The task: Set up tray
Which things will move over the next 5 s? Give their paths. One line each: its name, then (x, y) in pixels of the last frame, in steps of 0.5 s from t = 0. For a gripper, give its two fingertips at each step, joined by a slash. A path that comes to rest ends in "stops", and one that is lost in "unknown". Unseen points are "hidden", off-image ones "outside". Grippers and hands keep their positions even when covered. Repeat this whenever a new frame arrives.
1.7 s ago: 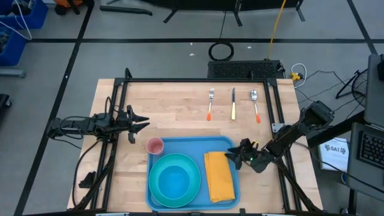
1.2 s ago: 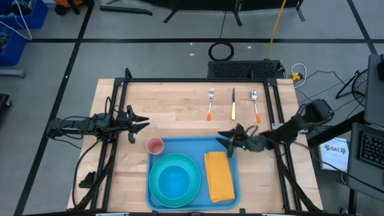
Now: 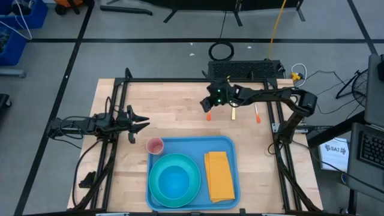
fork with orange handle: (210, 104) (210, 104) (210, 104) (208, 104) (203, 105) (196, 107) (213, 137) (225, 164) (222, 172) (217, 172) (212, 172)
robot's right gripper: (200, 100)/(203, 98) (207, 99)/(211, 97) (206, 106)/(212, 104) (203, 104)/(209, 102) (205, 104)/(206, 104) (195, 106)/(195, 106) (210, 139)/(210, 139) (227, 162)/(227, 162) (222, 173)/(222, 173) (215, 173)/(215, 173) (209, 172)/(209, 172)

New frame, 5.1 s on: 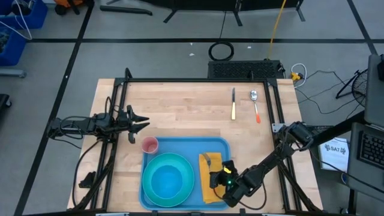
fork with orange handle: (211, 172) (210, 175) (209, 178) stops
robot's right gripper: (210, 172)/(210, 172) (210, 174)/(210, 174) (207, 178)/(208, 178) (205, 172)/(206, 171) (205, 162)/(205, 162) (245, 104)/(245, 104) (257, 96)/(258, 96) (256, 105)/(260, 103) (252, 102)/(257, 101) (251, 105)/(256, 104) (253, 104)/(253, 104)

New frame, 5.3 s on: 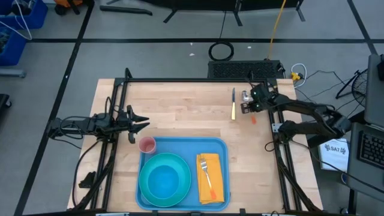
spoon with orange handle: (249, 107) (235, 125) (228, 159) (221, 168) (214, 172) (210, 174) stops
robot's right gripper: (248, 104)/(249, 104) (234, 123)/(234, 123) (229, 161)/(229, 161) (214, 172)/(214, 172) (209, 177)/(209, 177) (207, 173)/(207, 173) (205, 174)/(205, 174) (210, 173)/(210, 173) (207, 170)/(207, 170) (207, 173)/(207, 173) (204, 176)/(205, 175)

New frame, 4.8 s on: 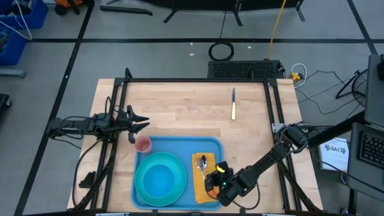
robot's right gripper: (206, 174)/(207, 174) (204, 174)/(206, 173) (203, 168)/(203, 168) (201, 163)/(201, 163) (206, 161)/(206, 161) (205, 164)/(205, 164) (206, 167)/(206, 167) (205, 160)/(205, 160) (204, 164)/(206, 162) (205, 162)/(208, 159) (208, 154)/(211, 151)

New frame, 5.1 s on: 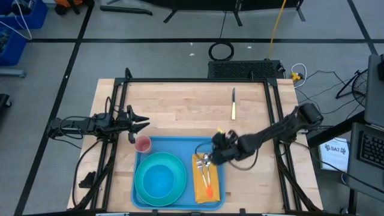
knife with cream handle: (233, 104) (233, 104) (233, 104) (233, 104) (228, 107) (212, 130) (218, 158) (215, 167) (212, 168) stops
robot's right gripper: (211, 145)/(214, 142) (230, 106)/(233, 105) (233, 109)/(237, 108) (233, 110)/(237, 109) (230, 113)/(232, 113) (221, 145)/(222, 144) (233, 179)/(234, 179) (216, 183)/(218, 183) (211, 183)/(213, 183) stops

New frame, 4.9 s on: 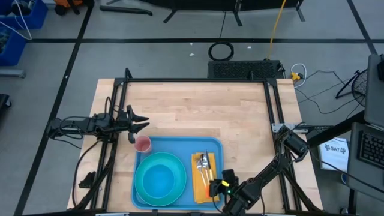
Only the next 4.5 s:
robot's right gripper: (211, 182)/(214, 181) (214, 179)/(219, 177) (210, 171)/(214, 168) (206, 168)/(211, 164) (204, 168)/(208, 164) (223, 143)/(227, 138) (229, 129)/(230, 123) (233, 112)/(234, 107) (240, 106)/(243, 102) (243, 106)/(246, 102)

